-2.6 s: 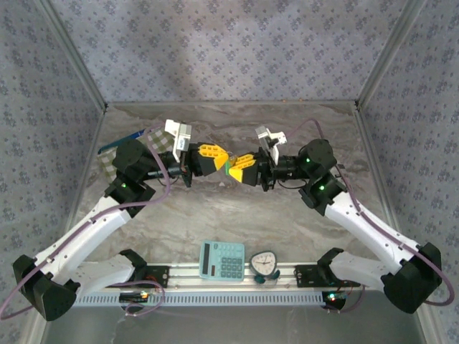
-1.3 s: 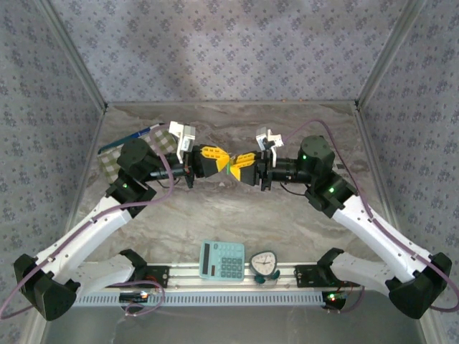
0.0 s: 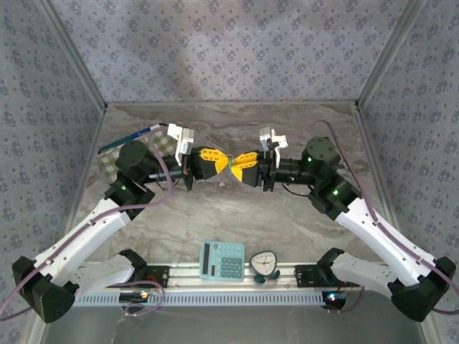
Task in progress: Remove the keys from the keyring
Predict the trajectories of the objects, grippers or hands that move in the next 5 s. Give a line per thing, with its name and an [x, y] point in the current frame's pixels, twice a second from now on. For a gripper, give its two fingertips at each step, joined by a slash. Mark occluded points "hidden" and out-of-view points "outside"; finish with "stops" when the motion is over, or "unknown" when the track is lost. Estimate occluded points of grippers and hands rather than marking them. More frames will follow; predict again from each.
keyring with keys and green tag: [230, 163] [228, 165] [227, 165] [226, 164] [225, 163] [223, 161] [223, 157] [221, 156] [219, 154] [218, 157] [223, 155]
robot's left gripper: [228, 160]/[228, 160] [228, 160]/[228, 161] [229, 163]/[229, 163] [227, 162]/[227, 163] [223, 159]/[223, 159] [222, 157]/[222, 157] [221, 154]/[221, 154] [216, 151]/[216, 151] [213, 151]/[213, 152] [212, 152]/[212, 152] [212, 156]/[212, 157]
robot's right gripper: [232, 169]/[233, 164] [230, 170]/[230, 163] [232, 166]/[232, 164] [230, 168]/[230, 165] [226, 170]/[225, 165] [225, 170]/[224, 164] [225, 164]/[224, 158] [222, 159]/[221, 155] [217, 156]/[217, 155] [218, 158]/[218, 158] [223, 157]/[224, 157]

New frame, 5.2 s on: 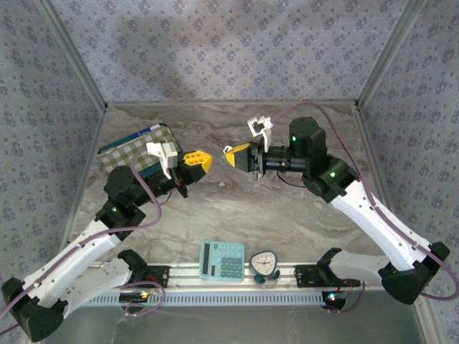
robot's left gripper: [211, 157]/[211, 157] [208, 156]/[218, 175] [215, 148]/[226, 170] [222, 145]/[230, 164] [208, 149]/[214, 159] [215, 151]/[219, 157] [221, 151]/[224, 157] [226, 154]/[228, 158] [228, 157]/[228, 158] [227, 163]/[227, 163] [218, 159]/[221, 165]

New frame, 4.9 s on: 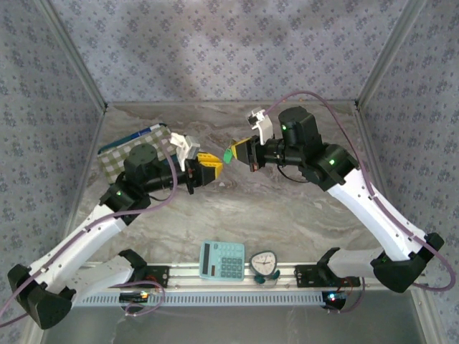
keyring with keys and green tag: [229, 152] [228, 153] [228, 153] [226, 155] [226, 155] [224, 157] [221, 158] [221, 155] stops
robot's left gripper: [220, 161]/[222, 166] [223, 152]/[226, 159] [226, 155]/[227, 156] [223, 156]/[224, 157] [221, 165]/[221, 165] [215, 159]/[220, 168] [211, 155]/[222, 173] [218, 145]/[229, 165] [221, 144]/[228, 158] [223, 144]/[229, 156] [226, 150]/[226, 150]
robot's right gripper: [233, 149]/[233, 149] [230, 152]/[230, 152] [228, 154]/[228, 154] [229, 153]/[230, 153] [231, 147]/[231, 147] [225, 153]/[225, 153] stops

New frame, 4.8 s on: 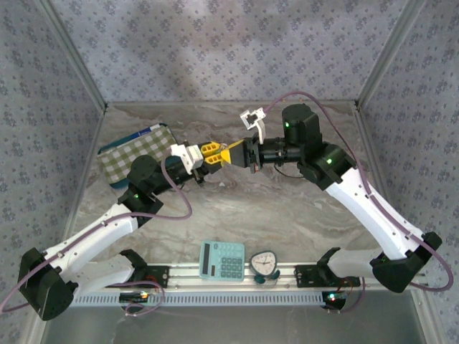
keyring with keys and green tag: [221, 152] [222, 153] [224, 157] [225, 163] [226, 164] [225, 164] [222, 162] [222, 163] [222, 167] [222, 170] [220, 172]
robot's left gripper: [225, 147]/[227, 152] [225, 152]/[226, 153] [224, 155]/[224, 156] [225, 161]/[225, 162] [225, 162]/[226, 163] [224, 162]/[224, 163] [223, 164]/[223, 164] [225, 166]/[225, 167] [224, 169]/[224, 169] [224, 170]/[224, 171] [224, 174]/[224, 174]
robot's right gripper: [222, 154]/[222, 154] [225, 153]/[225, 153] [228, 159]/[228, 159] [228, 167]/[228, 166] [228, 168]/[229, 168] [226, 168]/[226, 168] [223, 168]/[223, 168] [219, 164]/[219, 163] [222, 167]/[222, 167] [224, 174]/[224, 174] [222, 177]/[222, 176]

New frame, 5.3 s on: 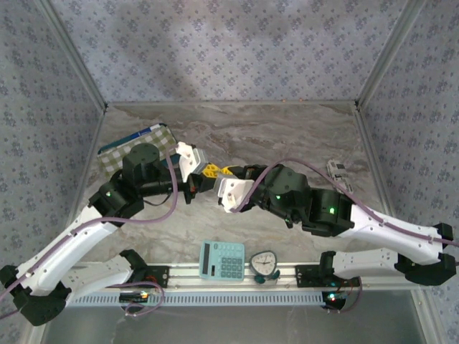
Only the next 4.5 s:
keyring with keys and green tag: [219, 171] [217, 169] [215, 171] [214, 173] [212, 176] [212, 177] [214, 176] [215, 166] [214, 157] [213, 158]
robot's left gripper: [222, 173]/[223, 173] [220, 170]/[220, 171] [219, 172]/[220, 173] [217, 176]/[217, 177] [216, 178]/[216, 178] [217, 179]/[218, 180] [221, 183]/[221, 183] [224, 164]/[227, 170] [217, 146]/[227, 161] [213, 145]/[225, 164]
robot's right gripper: [219, 176]/[219, 176] [216, 174]/[216, 174] [215, 177]/[216, 177] [213, 179]/[213, 179] [211, 180]/[211, 180] [211, 181]/[212, 181] [214, 184]/[214, 184] [217, 169]/[217, 169] [218, 161]/[218, 160] [218, 159]/[218, 159]

